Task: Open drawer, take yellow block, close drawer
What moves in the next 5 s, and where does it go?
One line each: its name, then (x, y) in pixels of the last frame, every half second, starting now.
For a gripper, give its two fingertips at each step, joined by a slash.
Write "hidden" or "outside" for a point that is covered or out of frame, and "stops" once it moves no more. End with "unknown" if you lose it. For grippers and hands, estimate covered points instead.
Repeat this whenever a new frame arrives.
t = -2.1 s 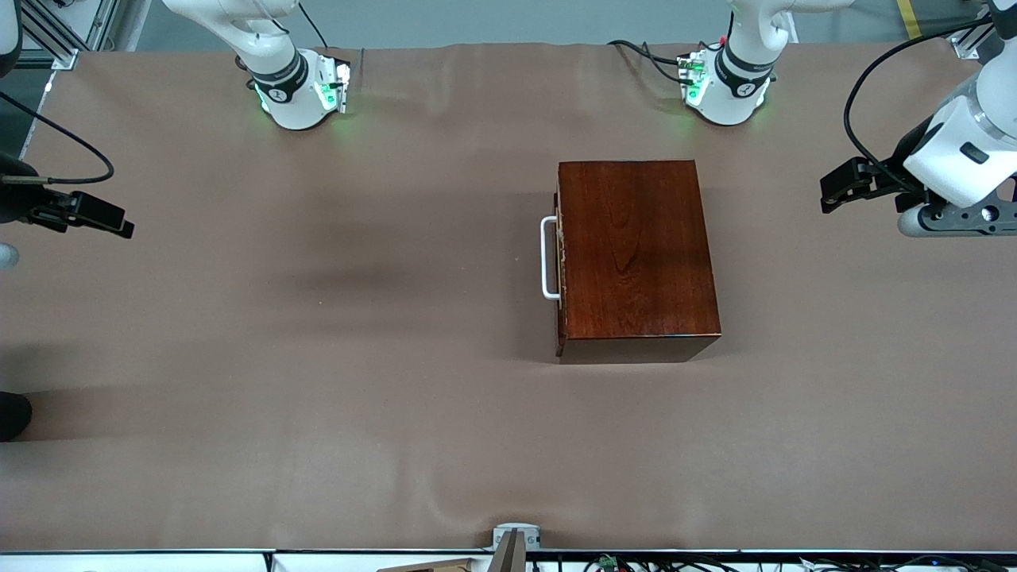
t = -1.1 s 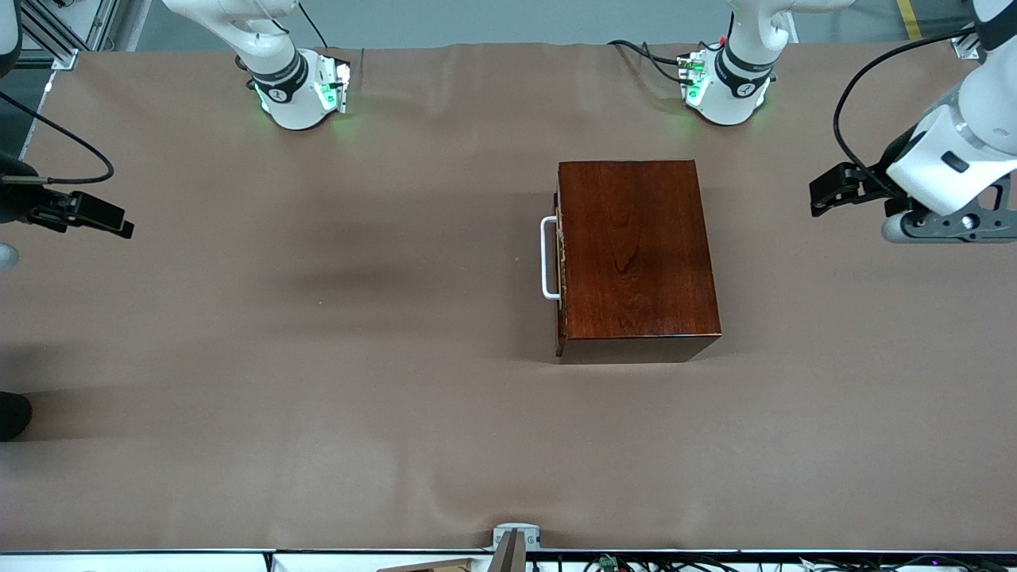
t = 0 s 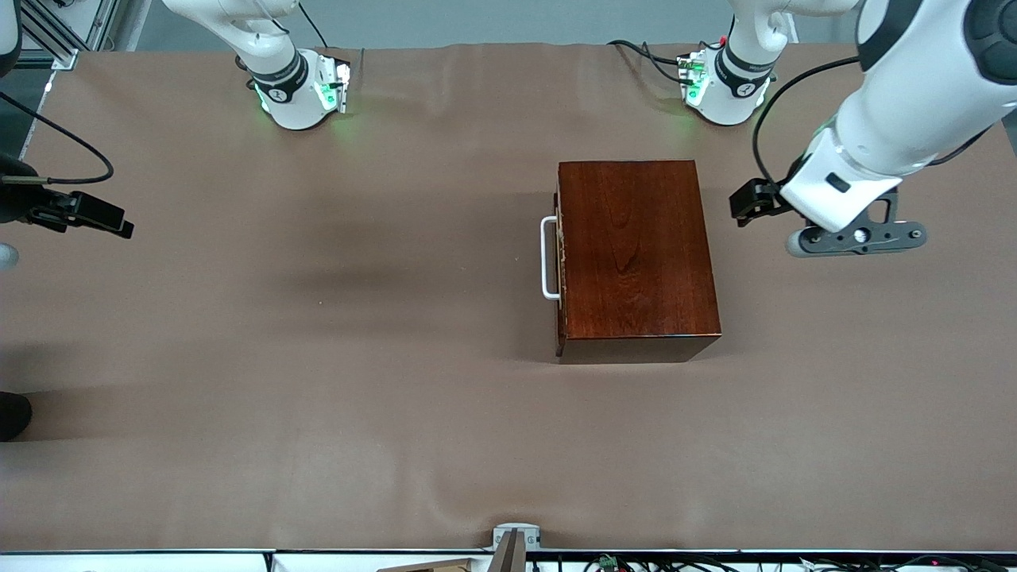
wooden drawer with white handle: (617, 261) (617, 261) (617, 261) (617, 261) (617, 261) (617, 261) (617, 261) (617, 261) (615, 261) (598, 261) (581, 261)
robot's left gripper: (742, 221)/(807, 218) (723, 228)/(787, 222) (698, 239)/(761, 232) (622, 251)/(681, 244) (514, 273)/(568, 269) (492, 274)/(539, 268) (504, 270)/(548, 263) (501, 261)/(545, 254) (502, 263)/(545, 256) (476, 271)/(520, 262) (463, 274)/(506, 265)

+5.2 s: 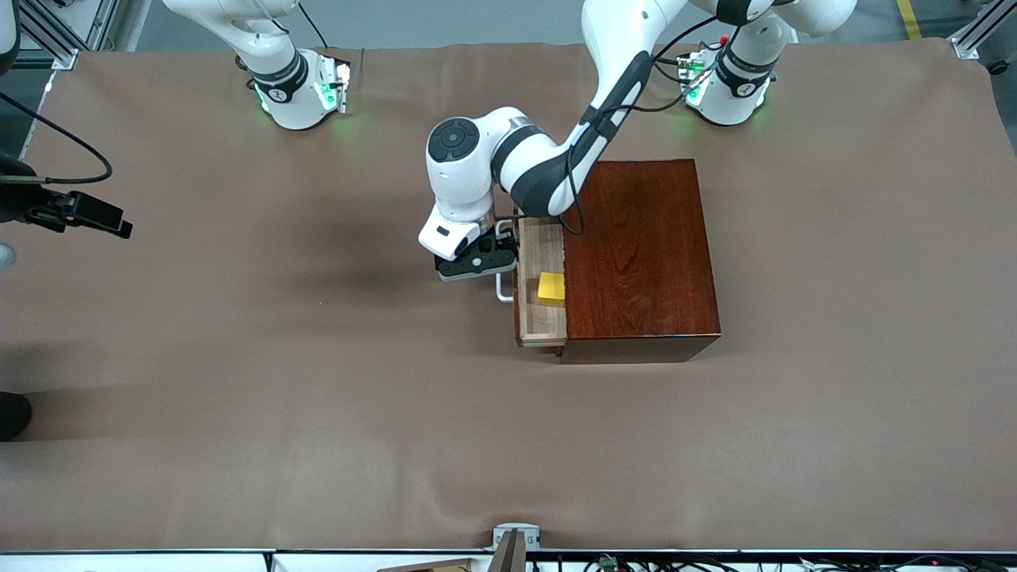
wooden drawer with white handle: (575, 261) (569, 261) (561, 261) (559, 261) (556, 261) (543, 261) (533, 261) stops
yellow block: (551, 289) (545, 288) (535, 288) (534, 288) (531, 286) (518, 285) (504, 286) stops
robot's left gripper: (456, 273)/(499, 265) (450, 269)/(494, 262) (441, 267)/(485, 262) (440, 266)/(485, 262) (439, 265)/(484, 262) (426, 262)/(471, 260) (408, 256)/(454, 255) (413, 252)/(460, 252) (537, 344)/(586, 321) (724, 419)/(762, 379) (857, 434)/(899, 395)
robot's right gripper: (67, 226)/(127, 231) (67, 226)/(127, 231) (67, 226)/(127, 231) (67, 226)/(127, 231) (67, 226)/(127, 231) (67, 226)/(127, 231) (67, 226)/(127, 231) (67, 226)/(127, 231) (70, 226)/(130, 231) (222, 226)/(283, 211) (379, 205)/(434, 213)

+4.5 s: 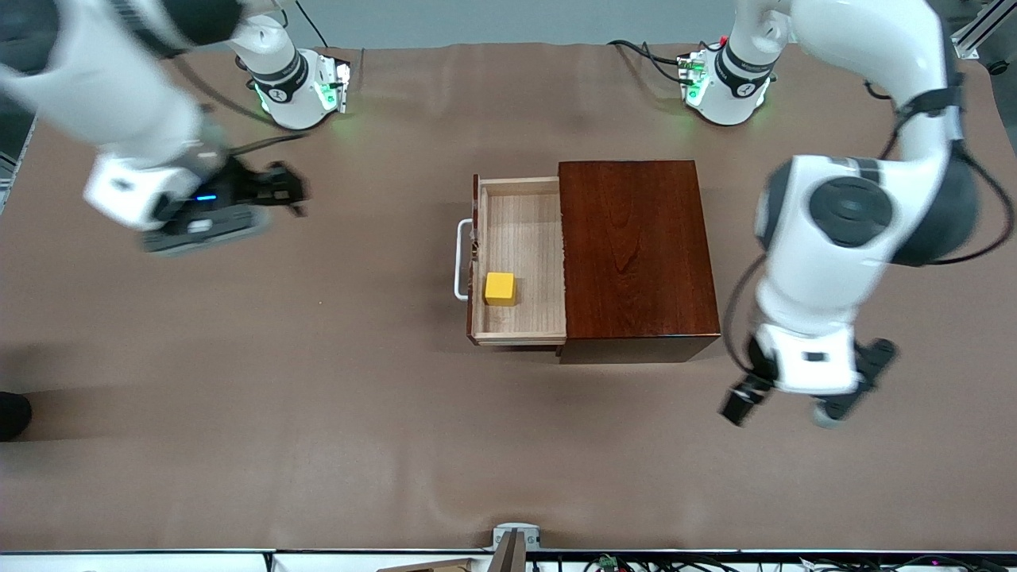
yellow block: (499, 288) (499, 288) (499, 288) (499, 288) (499, 288) (500, 290) (501, 282) (456, 263) (314, 283) (166, 335) (105, 371)
robot's left gripper: (733, 421)/(771, 381) (860, 433)/(903, 395) (893, 391)/(949, 367) (897, 353)/(957, 335) (887, 336)/(951, 324) (864, 284)/(929, 280) (883, 241)/(949, 237) (862, 212)/(931, 212) (846, 210)/(915, 213) (830, 231)/(891, 224) (791, 249)/(847, 236)
robot's right gripper: (235, 227)/(296, 211) (386, 203)/(440, 214) (448, 199)/(477, 239) (492, 241)/(495, 288) (503, 261)/(501, 305) (501, 273)/(498, 314) (502, 280)/(500, 305) (471, 235)/(473, 265) (298, 274)/(314, 301) (141, 332)/(165, 347) (81, 371)/(108, 376)

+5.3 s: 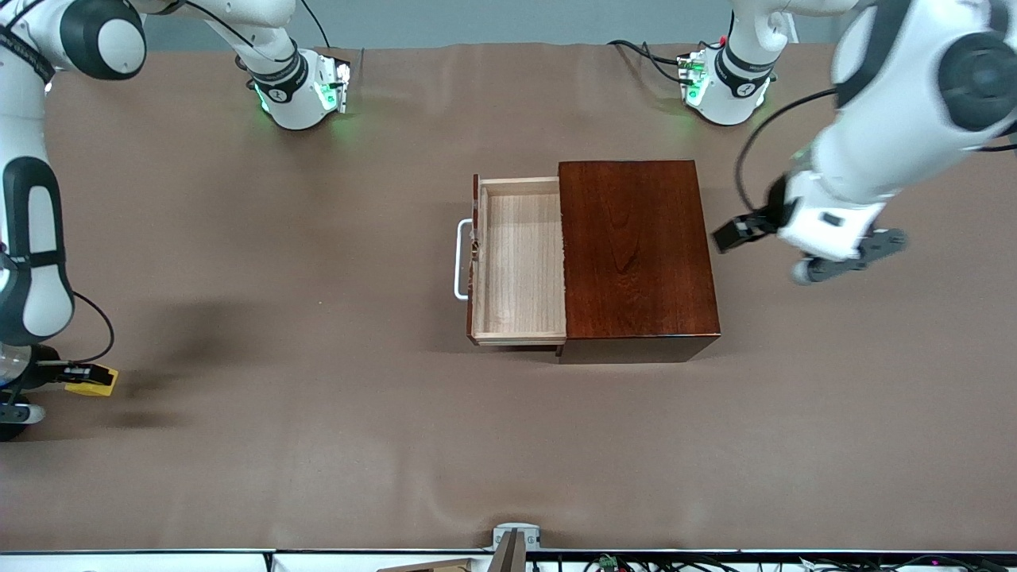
wooden drawer with white handle: (531, 261) (531, 261) (531, 261) (531, 261) (531, 261) (531, 261) (531, 261) (536, 261) (551, 261) (571, 261) (598, 261)
yellow block: (92, 381) (109, 388) (105, 400) (113, 399) (122, 397) (128, 396) stops
robot's left gripper: (724, 248)/(777, 228) (617, 241)/(665, 215) (538, 232)/(579, 201) (483, 233)/(513, 196) (458, 253)/(471, 211) (459, 281)/(459, 238) (456, 277)/(457, 235) (461, 273)/(465, 233) (467, 269)/(470, 228) (502, 276)/(503, 235) (532, 280)/(531, 238)
robot's right gripper: (81, 378)/(107, 379) (98, 386)/(123, 385) (93, 399)/(120, 398) (102, 397)/(127, 399) (107, 394)/(131, 397) (116, 393)/(139, 396) (98, 394)/(140, 399) (70, 357)/(115, 361) (57, 301)/(108, 309) (86, 263)/(140, 267) (78, 228)/(136, 231)

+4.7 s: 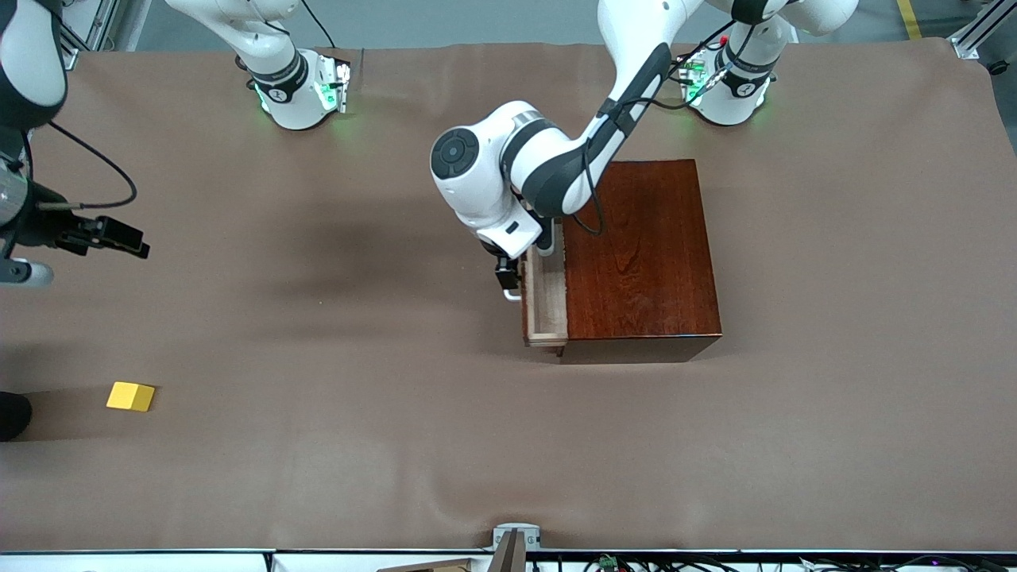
wooden drawer with white handle: (585, 261) (610, 261) stops
robot's left gripper: (516, 279)/(516, 237) (545, 282)/(543, 240) (562, 291)/(559, 249) (561, 291)/(558, 249) (566, 289)/(562, 245) (700, 361)/(683, 309) (806, 392)/(787, 336) (863, 369)/(858, 311) (851, 327)/(866, 274) (833, 320)/(852, 268) (817, 294)/(850, 248)
robot's right gripper: (88, 249)/(144, 252) (72, 218)/(130, 220) stops

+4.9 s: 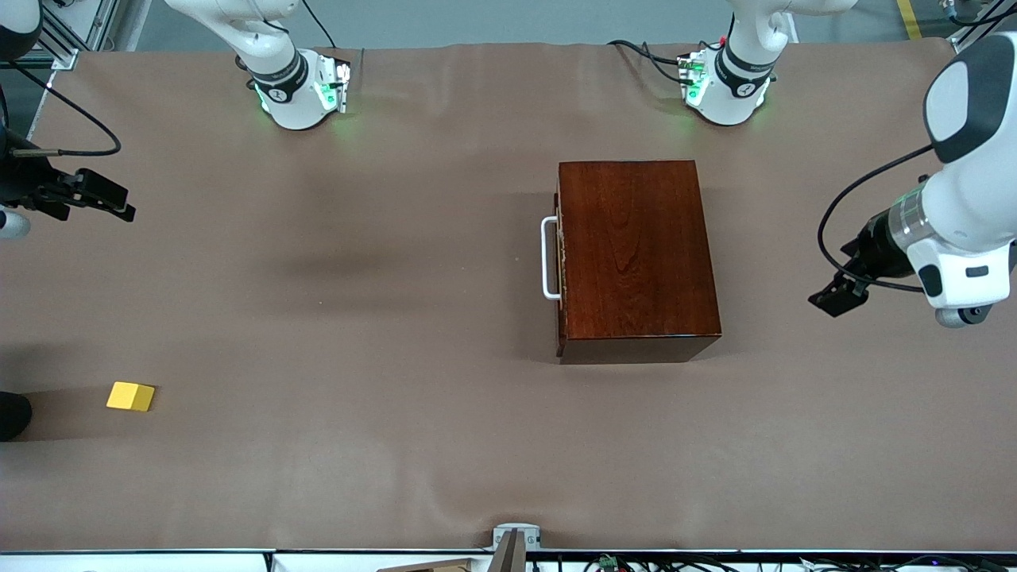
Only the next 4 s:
robot's left gripper: (816, 302)/(846, 255) (818, 262)/(865, 227) (823, 238)/(875, 208) (821, 232)/(875, 203) (811, 230)/(865, 203) (805, 211)/(865, 190) (847, 177)/(915, 172) (854, 173)/(926, 178) (865, 172)/(937, 177)

